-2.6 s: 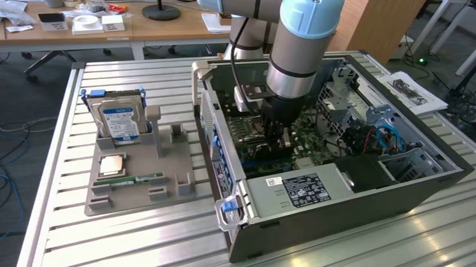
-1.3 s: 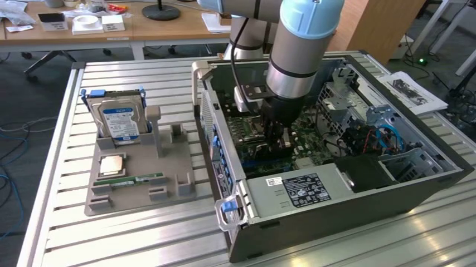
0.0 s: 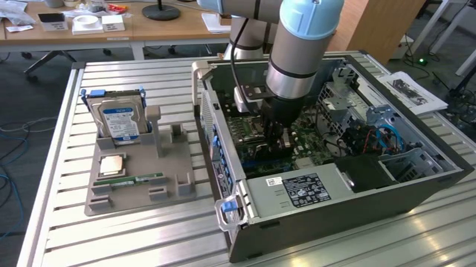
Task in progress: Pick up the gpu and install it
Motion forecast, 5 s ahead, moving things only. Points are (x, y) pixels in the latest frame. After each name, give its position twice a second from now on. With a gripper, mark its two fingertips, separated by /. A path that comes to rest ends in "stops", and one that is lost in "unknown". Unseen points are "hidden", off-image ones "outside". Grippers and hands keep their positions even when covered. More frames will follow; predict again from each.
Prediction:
black robot gripper: (271, 150)/(270, 147) (271, 150)/(270, 147) (271, 150)/(270, 147) (270, 150)/(269, 147) (270, 150)/(269, 147) (270, 151)/(269, 146) (270, 152)/(268, 144) (271, 153)/(268, 140) (272, 148)/(269, 135) (274, 144)/(270, 130) (275, 139)/(271, 125)

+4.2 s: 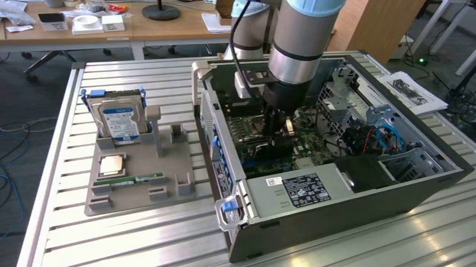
black robot gripper: (273, 147)/(269, 133) (274, 142)/(271, 128) (276, 138)/(272, 124) (277, 135)/(273, 121) (278, 131)/(274, 117) (278, 131)/(274, 117) (277, 130)/(273, 119) (274, 128)/(272, 121) stops

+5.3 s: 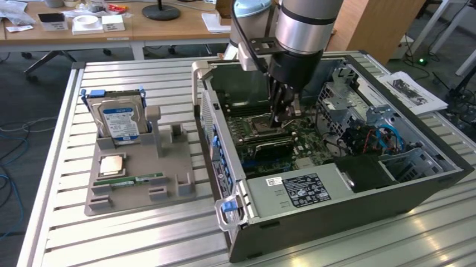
black robot gripper: (271, 127)/(271, 125) (271, 128)/(270, 126) (270, 130)/(270, 127) (270, 131)/(269, 129) (269, 132)/(269, 130) (268, 133)/(267, 131) (265, 133)/(264, 131) stops

